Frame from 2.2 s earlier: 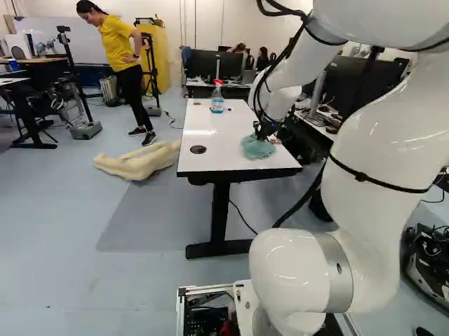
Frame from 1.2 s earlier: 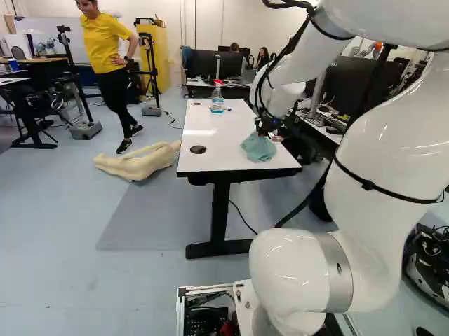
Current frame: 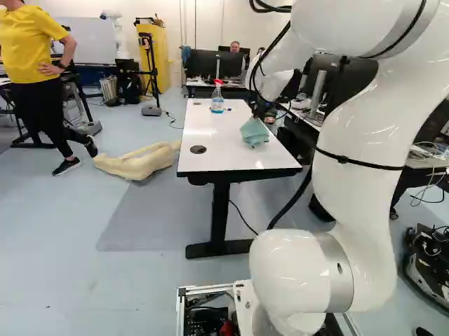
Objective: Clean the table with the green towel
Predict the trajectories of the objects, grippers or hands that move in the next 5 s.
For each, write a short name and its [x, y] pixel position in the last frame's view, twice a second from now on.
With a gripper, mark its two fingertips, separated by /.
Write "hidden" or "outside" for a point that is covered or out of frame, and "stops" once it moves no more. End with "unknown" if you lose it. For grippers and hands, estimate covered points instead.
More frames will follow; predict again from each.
green towel: [255, 132] [253, 132] [251, 136] [251, 138] [251, 139] [252, 139] [250, 138] [249, 136] [246, 136] [241, 136] [243, 140]
robot's right gripper: [255, 118]/[255, 118] [253, 119]/[254, 119] [252, 126]/[253, 126] [251, 132]/[252, 132] [251, 135]/[251, 135] [251, 139]/[251, 139] [250, 139]/[251, 139] [248, 135]/[248, 135] [242, 132]/[242, 132] [237, 134]/[237, 134] [237, 138]/[238, 138]

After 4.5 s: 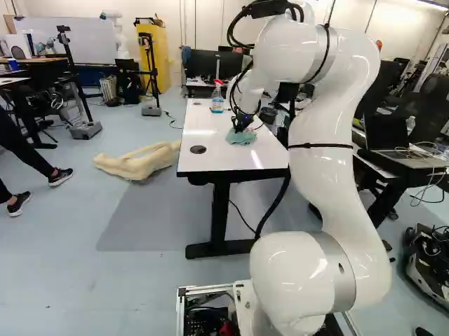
green towel: [241, 136] [243, 140] [245, 144] [251, 147] [252, 145] [253, 144] [253, 143] [249, 143] [240, 142] [233, 143] [230, 147]
robot's right gripper: [237, 134]/[237, 134] [237, 138]/[238, 138] [241, 142]/[241, 142] [249, 143]/[250, 143] [252, 137]/[252, 137] [252, 133]/[253, 133] [252, 133]/[253, 133] [248, 129]/[248, 129] [238, 126]/[239, 126] [229, 127]/[230, 127] [225, 130]/[226, 130]

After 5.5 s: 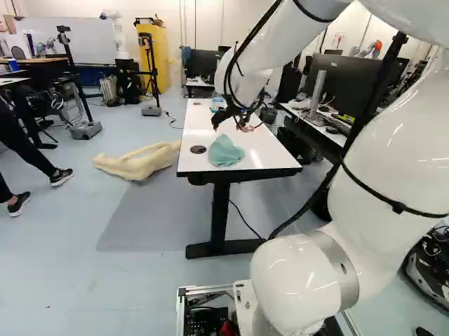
robot's right gripper: [219, 130]/[233, 129] [213, 129]/[240, 128] [215, 129]/[243, 128] [223, 128]/[251, 128] [224, 129]/[252, 129] [225, 131]/[252, 131] [225, 134]/[253, 134] [226, 139]/[254, 139] [228, 145]/[256, 145] [229, 150]/[258, 149] [230, 152]/[260, 152]

